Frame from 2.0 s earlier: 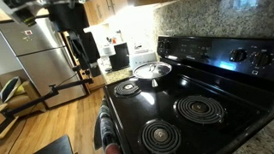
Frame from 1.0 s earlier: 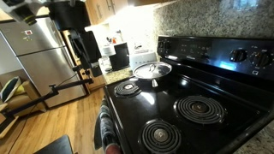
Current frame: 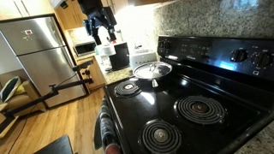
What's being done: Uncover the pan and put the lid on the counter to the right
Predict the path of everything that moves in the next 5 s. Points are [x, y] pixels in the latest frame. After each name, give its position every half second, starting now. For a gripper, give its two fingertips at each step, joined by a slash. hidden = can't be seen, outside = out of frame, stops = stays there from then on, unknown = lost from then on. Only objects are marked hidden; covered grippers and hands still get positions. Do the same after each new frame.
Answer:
gripper: [114, 41]/[101, 45] [122, 31]/[109, 40] [126, 31]/[113, 40] [127, 35]/[114, 43] [132, 45]/[120, 52] [137, 47]/[126, 53] [143, 48]/[131, 54] [144, 51]/[133, 56] [144, 51]/[133, 56] [146, 62]/[135, 66] [150, 69]/[139, 72]

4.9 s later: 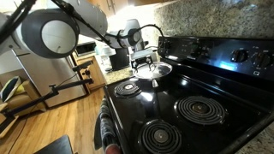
gripper: [149, 69]/[138, 72] [154, 65]/[144, 69] [155, 64]/[145, 67] [155, 65]/[145, 67] [155, 65]/[145, 67] [157, 65]/[147, 66] [156, 66]/[146, 66] [155, 67]/[149, 67] [154, 67]/[152, 67] stops

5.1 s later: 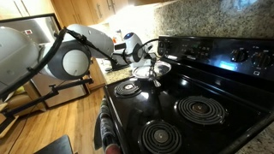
round steel lid: [152, 70] [153, 69] [152, 67] [150, 65] [148, 67] [145, 69] [145, 68] [145, 68] [147, 68] [150, 67] [153, 69]
gripper: [153, 67]/[152, 67] [155, 66]/[153, 66] [154, 63]/[152, 63] [152, 59]/[150, 60] [151, 63]/[149, 64] [147, 65]/[145, 66] [146, 64]/[145, 64] [147, 63]/[145, 64] [149, 65]/[148, 65] [151, 63]/[149, 63] [155, 64]/[153, 64]

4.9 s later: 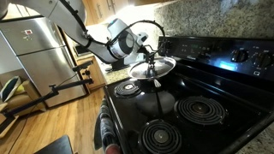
round steel lid: [152, 68] [156, 71] [155, 72] [156, 72] [156, 73] [156, 73] [155, 75] [154, 77] [153, 71] [154, 63] [159, 61]
gripper: [153, 63]/[151, 64] [158, 66]/[155, 66] [157, 67]/[155, 68] [158, 68]/[156, 68] [158, 68]/[156, 68] [158, 68]/[156, 68] [158, 69]/[156, 69] [156, 72]/[154, 72] [154, 66]/[152, 67] [155, 58]/[153, 59] [160, 56]/[157, 56]

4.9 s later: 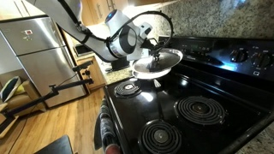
round steel lid: [158, 61] [163, 62] [169, 66] [174, 72] [180, 78] [181, 82] [183, 87] [194, 95] [212, 99] [225, 111] [240, 124]
gripper: [158, 56]/[156, 56] [164, 56]/[162, 57] [170, 59]/[168, 60] [176, 65]/[173, 65] [181, 70]/[178, 70] [182, 73]/[179, 73] [183, 81]/[180, 80] [194, 87]/[191, 86] [210, 88]/[206, 87] [224, 93]/[220, 91] [238, 107]/[233, 104]

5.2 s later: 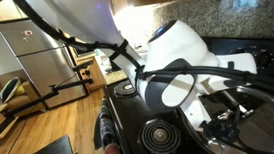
round steel lid: [248, 132] [264, 145] hidden hidden hidden hidden hidden hidden hidden hidden hidden
gripper: [245, 115]/[240, 111] [264, 130]/[259, 125] outside outside outside outside outside outside outside outside outside

